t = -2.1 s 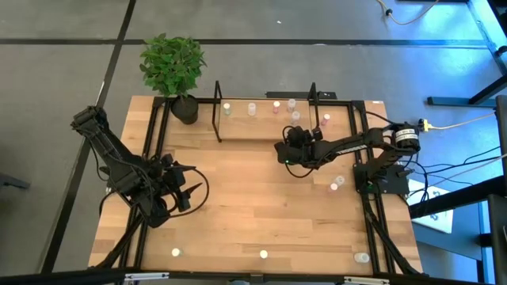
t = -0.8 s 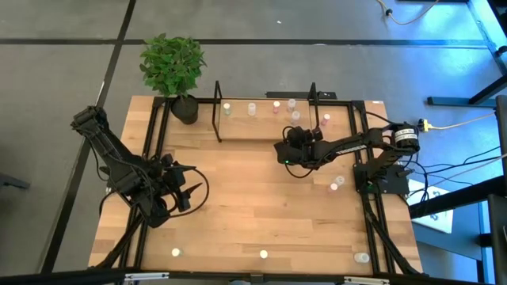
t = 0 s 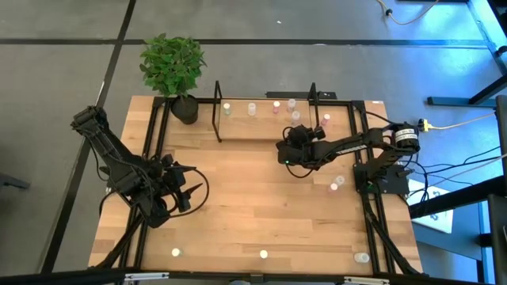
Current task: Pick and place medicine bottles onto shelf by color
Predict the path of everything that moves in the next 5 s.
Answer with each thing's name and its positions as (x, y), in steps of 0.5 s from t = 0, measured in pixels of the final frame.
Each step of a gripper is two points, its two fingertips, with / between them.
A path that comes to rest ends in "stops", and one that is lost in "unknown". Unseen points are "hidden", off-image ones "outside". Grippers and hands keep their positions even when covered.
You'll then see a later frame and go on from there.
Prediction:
robot's left gripper: (197, 169)/(203, 184) (197, 169)/(203, 184) (196, 171)/(202, 186) (195, 177)/(199, 192) (188, 192)/(189, 208) (182, 212)/(179, 229) (175, 232)/(171, 249) (179, 247)/(173, 264) (180, 248)/(175, 264) stops
robot's right gripper: (292, 129)/(301, 125) (284, 125)/(294, 120) (275, 130)/(284, 123) (269, 179)/(273, 167) (272, 225)/(270, 212) (272, 229)/(270, 216) (270, 225)/(269, 212) stops

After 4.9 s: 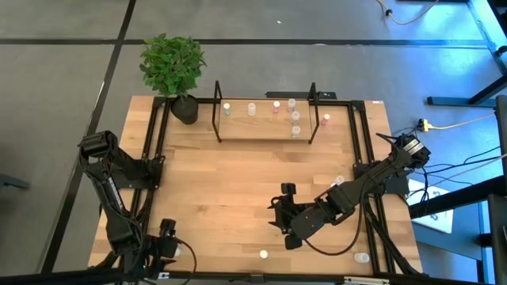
robot's left gripper: (181, 244)/(176, 261) (181, 244)/(176, 260) (182, 244)/(179, 260) (182, 247)/(179, 262) (181, 249)/(180, 260) (181, 251)/(180, 256) (190, 245)/(190, 250) (211, 224)/(210, 229) (223, 203)/(222, 208) (227, 190)/(227, 195) (228, 186)/(228, 191)
robot's right gripper: (269, 223)/(268, 209) (269, 223)/(268, 209) (269, 223)/(268, 209) (269, 223)/(268, 209) (269, 223)/(268, 209) (269, 223)/(268, 209) (269, 223)/(268, 209) (269, 223)/(268, 209) (266, 211)/(268, 197) (265, 195)/(269, 182) (263, 181)/(268, 169)

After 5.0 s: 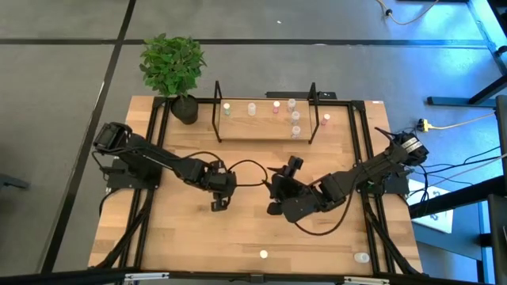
robot's left gripper: (228, 186)/(228, 191) (230, 185)/(231, 190) (233, 185)/(233, 190) (234, 185)/(235, 190) (236, 184)/(237, 189) (238, 186)/(239, 191) (239, 186)/(239, 191) (239, 185)/(240, 192) (239, 181)/(241, 194) stops
robot's right gripper: (263, 181)/(268, 169) (261, 182)/(266, 170) (260, 189)/(264, 177) stops

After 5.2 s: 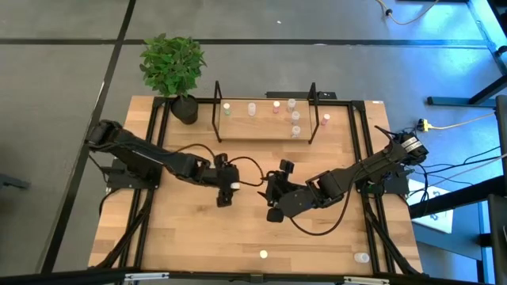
robot's left gripper: (237, 175)/(238, 189) (219, 172)/(221, 187) (204, 183)/(206, 198) (196, 189)/(198, 204) stops
robot's right gripper: (258, 192)/(261, 180) (258, 192)/(261, 180) (258, 192)/(261, 180) (257, 193)/(260, 180) (246, 194)/(248, 182) (238, 189)/(239, 178) (237, 188)/(238, 179) (237, 195)/(237, 182) stops

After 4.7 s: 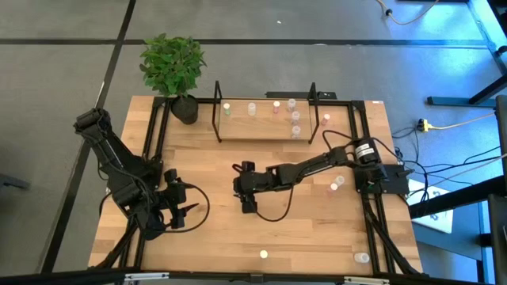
green medicine bottle with white cap: hidden hidden hidden hidden hidden hidden hidden hidden (227, 135) (227, 123) (227, 120)
robot's left gripper: (196, 188)/(199, 203) (196, 188)/(199, 203) (196, 188)/(199, 203) (196, 188)/(199, 203) (196, 188)/(199, 203) (196, 188)/(199, 203) (196, 188)/(199, 203) (196, 188)/(199, 203) (197, 184)/(201, 199) (200, 176)/(205, 191) (200, 177)/(205, 192)
robot's right gripper: (234, 195)/(234, 183) (234, 192)/(235, 180) (234, 192)/(235, 180) (234, 192)/(236, 180) (234, 193)/(235, 181) (234, 190)/(235, 184) (232, 190)/(233, 184) (227, 171)/(228, 165) (225, 140)/(227, 134) (225, 127)/(227, 121) (224, 122)/(227, 116)

